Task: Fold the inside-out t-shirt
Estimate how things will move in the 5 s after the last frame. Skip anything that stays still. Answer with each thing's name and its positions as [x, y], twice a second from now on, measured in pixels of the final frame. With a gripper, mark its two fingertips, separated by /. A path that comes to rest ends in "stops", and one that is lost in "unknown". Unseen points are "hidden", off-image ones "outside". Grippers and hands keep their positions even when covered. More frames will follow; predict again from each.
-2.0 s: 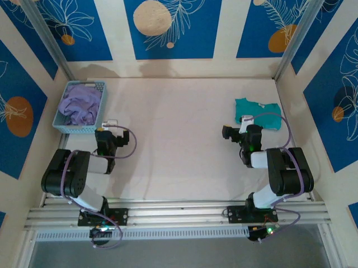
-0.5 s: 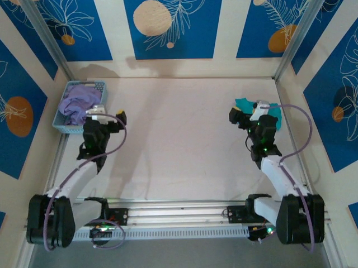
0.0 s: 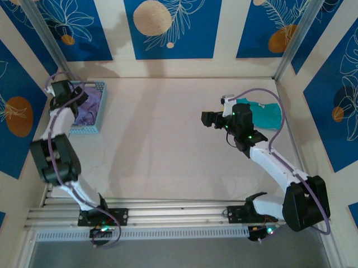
purple t-shirt: [81, 104] [81, 104] [124, 121] [167, 137] [179, 139] [183, 137] [185, 130] [185, 122] [185, 113] [169, 107] [176, 126]
robot's left gripper: [65, 107]/[80, 94] [82, 96]/[83, 96] [52, 27]/[53, 26] [156, 94]/[162, 93] [143, 129]/[161, 128] [145, 151]/[153, 150] [143, 127]/[143, 127] [102, 80]/[103, 80] [106, 71]/[106, 71] [103, 101]/[103, 101] [110, 114]/[110, 114]
robot's right gripper: [204, 112]/[222, 109] [205, 116]/[223, 114] [211, 111]/[230, 109] [206, 120]/[223, 117] [201, 154]/[216, 153] [213, 158]/[226, 161] [225, 124]/[225, 125] [252, 70]/[252, 70] [242, 65]/[242, 65] [233, 76]/[233, 76] [231, 92]/[232, 92]

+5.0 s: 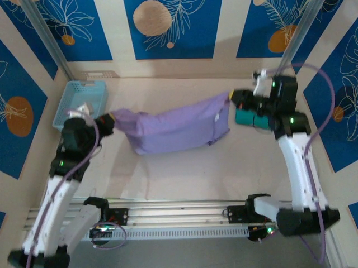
purple t-shirt: [176, 126] [172, 52] [160, 108] [161, 122] [161, 121] [162, 120] [162, 120] [164, 121] stops
robot's left gripper: [110, 115]/[111, 115] [91, 18]/[91, 18] [121, 138]/[122, 138] [133, 154]/[147, 154] [179, 150]/[186, 159] [184, 156]/[186, 158] [181, 146]/[181, 146] [182, 145]/[182, 145] [179, 143]/[179, 143] [177, 141]/[177, 141] [173, 143]/[174, 143]
robot's right gripper: [231, 94]/[231, 94] outside [221, 100]/[221, 101] [212, 127]/[212, 127] [216, 116]/[216, 117] [216, 116]/[217, 116] [217, 118]/[217, 118] [216, 118]/[224, 121] [192, 149]/[201, 145] [185, 145]/[192, 141] [186, 136]/[186, 136]

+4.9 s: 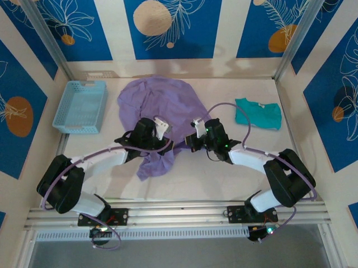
purple t-shirt: [165, 122] [165, 122] [165, 122] [165, 121] [166, 121] [166, 121] [164, 120] [163, 119] [162, 120] [163, 127] [171, 135]
folded teal t-shirt: [258, 114] [258, 114] [258, 114] [258, 114] [258, 114] [270, 115] [273, 115] stops
robot's left gripper: [173, 143]/[173, 143] [172, 141]/[179, 145] [176, 140]/[182, 144] [176, 133]/[176, 133] [176, 133]/[176, 133] [175, 136]/[175, 136] [171, 136]/[172, 136] [165, 121]/[165, 122] [167, 120]/[167, 120] [179, 120]/[179, 120] [209, 110]/[209, 110]
robot's right gripper: [186, 137]/[186, 137] [184, 134]/[184, 133] [185, 134]/[185, 134] [212, 122]/[223, 125] [218, 106]/[227, 110] [233, 113]/[242, 117] [231, 111]/[240, 115] [183, 157]/[188, 152] [165, 148]/[168, 144] [170, 130]/[174, 126] [170, 135]/[178, 130]

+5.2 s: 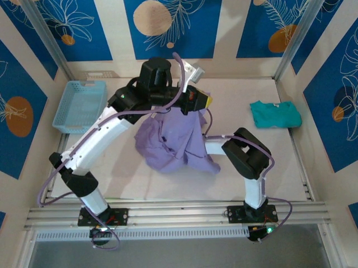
purple t-shirt: [175, 137] [174, 130] [169, 135] [169, 138] [178, 142] [178, 142] [181, 142] [184, 141] [185, 135] [184, 127] [185, 136]
robot's left gripper: [212, 101]/[212, 101] [198, 86]/[198, 86] [129, 92]/[129, 92] [123, 109]/[123, 109] [133, 128]/[147, 127] [167, 126]/[171, 127] [144, 111]/[147, 110] [152, 135]/[165, 135] [175, 140]/[175, 140] [146, 118]/[146, 118] [153, 132]/[161, 135]
robot's right gripper: [169, 136]/[179, 130] [173, 135]/[177, 133] [176, 127]/[177, 127] [177, 113]/[177, 112] [180, 117]/[181, 116] [179, 115]/[179, 115] [193, 104]/[193, 104] [188, 109]/[188, 109] [197, 102]/[197, 102] [210, 87]/[210, 87] [194, 98]/[194, 98]

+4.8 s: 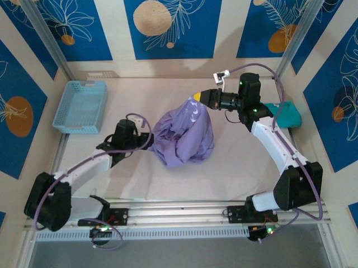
purple t-shirt: [184, 135] [187, 136] [186, 130] [186, 124] [180, 132] [178, 130] [185, 104] [186, 109] [183, 129] [181, 144] [180, 144]
robot's left gripper: [145, 135]/[152, 136] [172, 129]/[179, 134] [186, 121]/[186, 121] [174, 95]/[174, 95] [166, 96]/[166, 96] [164, 92]/[164, 92] [143, 31]/[143, 31] [146, 67]/[146, 67] [137, 130]/[140, 130] [159, 135]/[169, 141] [173, 139]/[181, 144]
robot's right gripper: [195, 96]/[195, 96] [194, 98]/[194, 98] [196, 100]/[196, 100] [197, 82]/[197, 82] [190, 119]/[198, 115] [181, 139]/[181, 139] [222, 68]/[222, 67] [206, 93]/[206, 93] [185, 137]/[185, 137] [189, 133]/[189, 133] [188, 133]/[189, 133]

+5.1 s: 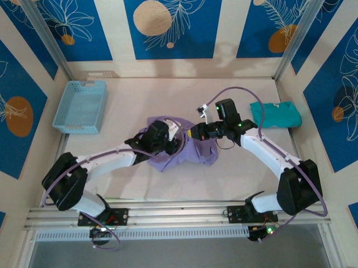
purple t-shirt: [180, 143] [180, 142] [178, 144] [178, 145] [178, 146] [178, 146] [178, 146] [177, 148] stops
robot's left gripper: [174, 137]/[182, 142] [184, 139]/[185, 139] [181, 141]/[182, 141] [180, 138]/[180, 138] [180, 136]/[180, 136] [180, 136]/[180, 136] [179, 135]/[179, 135] [165, 132]/[172, 132] [155, 136]/[164, 137] [154, 138]/[163, 139] [152, 143]/[163, 145]
robot's right gripper: [188, 133]/[189, 133] [201, 134]/[203, 134] [194, 150]/[201, 146] [200, 144]/[201, 144] [197, 149]/[202, 145] [185, 149]/[188, 147] [189, 143]/[190, 143] [188, 122]/[188, 122] [188, 153]/[195, 150] [185, 158]/[191, 156] [180, 143]/[180, 143]

